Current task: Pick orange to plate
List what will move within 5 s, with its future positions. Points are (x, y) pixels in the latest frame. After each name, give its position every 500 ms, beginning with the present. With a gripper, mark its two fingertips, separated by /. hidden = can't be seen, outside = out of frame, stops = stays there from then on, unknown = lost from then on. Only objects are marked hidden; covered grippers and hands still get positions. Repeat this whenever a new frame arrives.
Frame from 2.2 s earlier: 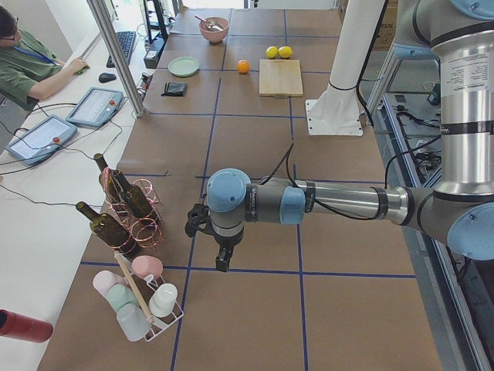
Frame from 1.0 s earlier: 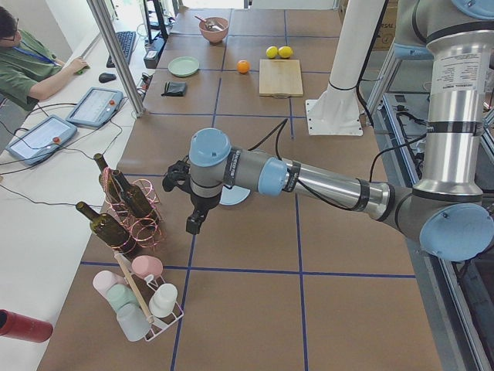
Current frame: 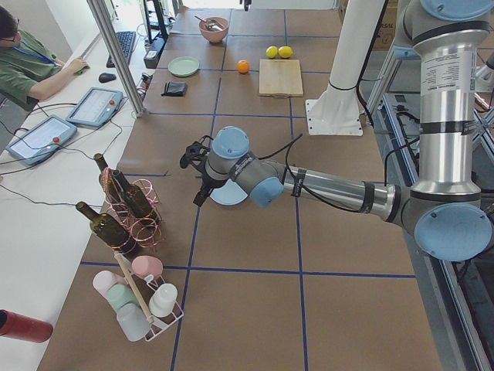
light blue plate: (229, 192) (229, 192) (229, 192) (229, 192) (229, 180) (229, 169) (229, 157) (226, 122) (228, 112) (231, 112) (232, 114)
robot's left gripper: (200, 202)/(214, 182) (209, 202)/(217, 184) (218, 209)/(220, 196) (221, 214)/(223, 202) (222, 212)/(224, 203) (223, 198)/(223, 197) (225, 170)/(225, 170) (221, 135)/(221, 134) (227, 122)/(227, 122) (229, 124)/(229, 124) (230, 128)/(231, 123)

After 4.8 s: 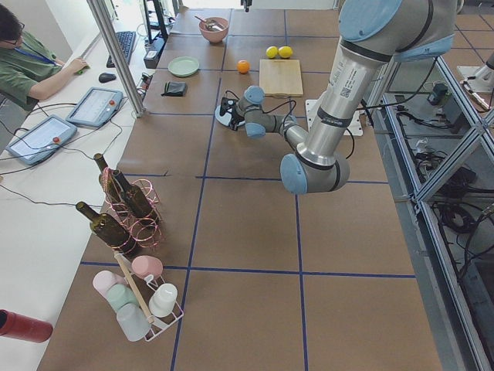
robot's left gripper: (230, 126)/(230, 125) (230, 129)/(232, 116) (220, 129)/(228, 114) (208, 165)/(217, 146) (203, 229)/(214, 206) (215, 270)/(228, 243) (220, 275)/(231, 248) stops
robot's right gripper: (246, 11)/(241, 5) (246, 11)/(241, 4) (241, 9)/(236, 3) (232, 18)/(228, 12) (225, 27)/(222, 21) (228, 42)/(225, 34) (238, 57)/(236, 49) (244, 65)/(242, 56) (245, 68)/(243, 59) (245, 71)/(243, 61) (242, 72)/(240, 64)

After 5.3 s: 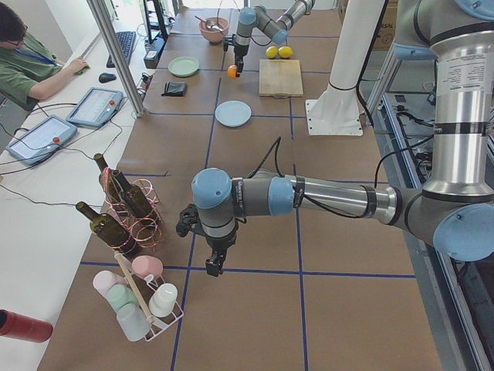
orange: (233, 71) (233, 84) (232, 97) (232, 110) stops
robot's left gripper: (219, 272)/(231, 245) (219, 271)/(231, 244) (219, 271)/(231, 244) (219, 271)/(231, 244) (219, 271)/(231, 244) (219, 268)/(231, 241) (220, 263)/(232, 236) (222, 262)/(234, 235) (226, 262)/(238, 235) stops
robot's right gripper: (236, 76)/(235, 69) (231, 94)/(232, 85) (230, 113)/(232, 103) (233, 117)/(235, 106) (227, 111)/(230, 99) (216, 80)/(216, 69) (219, 35)/(214, 27) (240, 14)/(235, 7) (248, 7)/outside stops

